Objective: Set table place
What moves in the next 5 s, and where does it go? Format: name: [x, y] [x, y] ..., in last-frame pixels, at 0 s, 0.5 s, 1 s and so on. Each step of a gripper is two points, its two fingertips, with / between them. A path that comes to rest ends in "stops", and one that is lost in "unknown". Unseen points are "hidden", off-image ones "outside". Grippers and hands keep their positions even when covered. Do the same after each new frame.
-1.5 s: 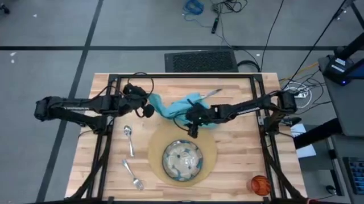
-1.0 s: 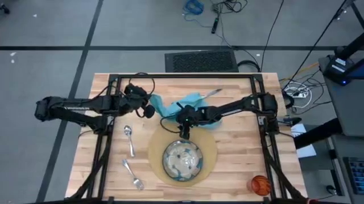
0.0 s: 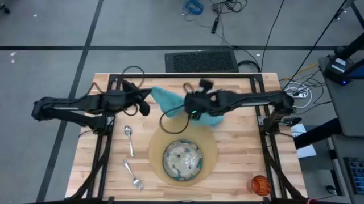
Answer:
light blue cloth napkin: [187, 107] [187, 109] [188, 110] [188, 114] [188, 115] [188, 115] [188, 115] [188, 115] [188, 115] [189, 114] [186, 117]
left gripper: [152, 89]/[152, 91] [151, 95]/[151, 96] [150, 100]/[150, 102] [152, 105]/[152, 106] [153, 107]/[153, 108] [153, 107]/[153, 108] [153, 107]/[153, 108] [153, 107]/[153, 108] [153, 107]/[153, 108] [155, 109]/[155, 111] [149, 110]/[149, 112]
right gripper: [185, 105]/[185, 107] [191, 110]/[191, 112] [197, 116]/[197, 117] [199, 131]/[199, 133] [202, 133]/[205, 140] [204, 131]/[209, 139] [205, 130]/[210, 138] [206, 131]/[210, 136] [208, 131]/[209, 134] [218, 120]/[220, 122] [223, 110]/[224, 112]

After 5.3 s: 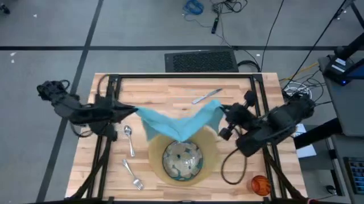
light blue cloth napkin: [181, 123] [180, 127] [184, 116] [187, 116] [187, 118] [187, 121] [187, 123] [187, 122] [189, 109] [190, 84] [182, 78]
left gripper: [138, 108]/[138, 110] [131, 100]/[131, 101] [137, 97]/[137, 99] [147, 99]/[147, 100] [150, 102]/[150, 103] [151, 112]/[151, 113] [152, 120]/[152, 121] [154, 113]/[154, 115] [155, 86]/[155, 87] [151, 53]/[151, 54] [146, 64]/[146, 66]
right gripper: [220, 106]/[221, 108] [219, 92]/[220, 94] [217, 84]/[218, 86] [213, 87]/[214, 88] [211, 93]/[211, 95] [211, 106]/[212, 107] [212, 117]/[213, 119] [212, 110]/[213, 112] [214, 79]/[215, 81] [219, 49]/[220, 50] [218, 64]/[218, 65]

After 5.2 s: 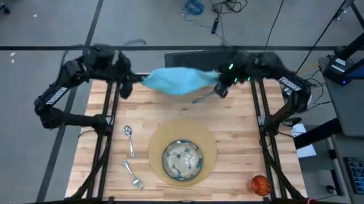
light blue cloth napkin: [180, 80] [183, 103] [183, 107] [184, 111] [184, 116] [184, 121] stops
left gripper: [144, 77]/[144, 79] [135, 113]/[135, 114] [136, 117]/[136, 119] [137, 121]/[137, 123] [138, 125]/[138, 127] [138, 126]/[139, 135] [170, 117]/[169, 122] [184, 121]/[182, 128] [184, 125]/[182, 132] [187, 127]/[185, 134] [199, 132]/[198, 139]
right gripper: [217, 76]/[217, 78] [218, 113]/[218, 114] [217, 119]/[218, 121] [217, 125]/[217, 127] [216, 131]/[217, 133] [216, 127]/[218, 137] [215, 103]/[218, 110] [220, 94]/[225, 101] [221, 97]/[229, 103] [222, 98]/[228, 104] [222, 100]/[226, 103]

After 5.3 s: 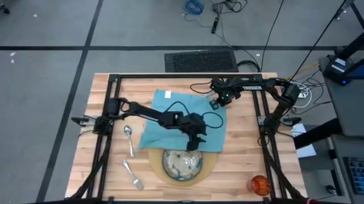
light blue cloth napkin: [184, 121] [184, 121] [184, 121] [184, 121] [184, 121] [184, 122] [183, 122] [182, 120] [180, 118] [177, 112] [192, 109]
left gripper: [207, 135]/[206, 142] [209, 136]/[209, 143] [212, 134]/[211, 141] [212, 134]/[212, 140] [212, 134]/[212, 138] [212, 136]/[211, 138] [207, 137]/[206, 139] [197, 136]/[196, 138] [186, 136]/[186, 137] [168, 119]/[168, 120] [168, 122]/[168, 123]
right gripper: [222, 101]/[225, 103] [222, 101]/[225, 103] [222, 101]/[225, 103] [222, 101]/[225, 103] [222, 101]/[225, 103] [222, 101]/[225, 103] [222, 101]/[225, 102] [223, 100]/[225, 101] [223, 99]/[225, 100] [218, 92]/[218, 94] [230, 77]/[231, 79]

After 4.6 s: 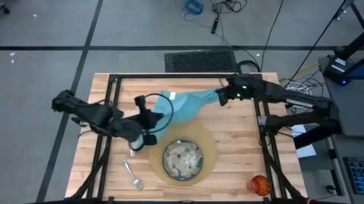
light blue cloth napkin: [177, 111] [196, 109] [189, 121] [185, 118] [178, 116] [177, 119] [178, 122] stops
left gripper: [164, 114]/[164, 116] [169, 124]/[169, 125] [162, 126]/[162, 128] [159, 114]/[159, 115] [151, 107]/[151, 109] [154, 124]/[154, 125] [158, 139]/[158, 141] [160, 145]/[160, 146] [161, 148]/[160, 150] [159, 148]/[158, 155] [161, 141]/[160, 149]
right gripper: [216, 90]/[217, 92] [234, 74]/[234, 75] [220, 73]/[221, 74] [204, 64]/[205, 66] [196, 66]/[197, 68] [198, 78]/[198, 79] [203, 90]/[205, 92] [206, 97]/[208, 99] [208, 102]/[210, 104] [207, 101]/[213, 106] [206, 99]/[213, 105]

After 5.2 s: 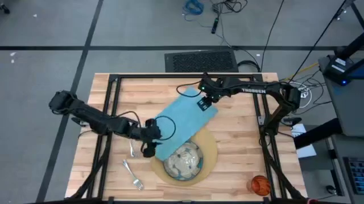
light blue cloth napkin: [177, 124] [177, 124] [176, 121] [174, 118] [170, 116] [170, 116] [168, 116] [166, 116] stops
left gripper: [163, 137]/[162, 143] [169, 114]/[171, 121] [169, 108]/[170, 114] [169, 101]/[170, 108] [165, 100]/[166, 106] [160, 111]/[161, 117] [155, 119]/[155, 125] [149, 125]/[149, 130] [144, 131]/[143, 135] [151, 132]/[150, 137] [151, 134]/[150, 138]
right gripper: [205, 99]/[212, 104] [199, 94]/[206, 100] [200, 92]/[207, 97] [202, 89]/[208, 95] [203, 88]/[209, 94] [203, 89]/[209, 94] [203, 89]/[209, 95] [203, 90]/[209, 95] [203, 90]/[209, 96] [196, 97]/[202, 104] [195, 97]/[201, 104]

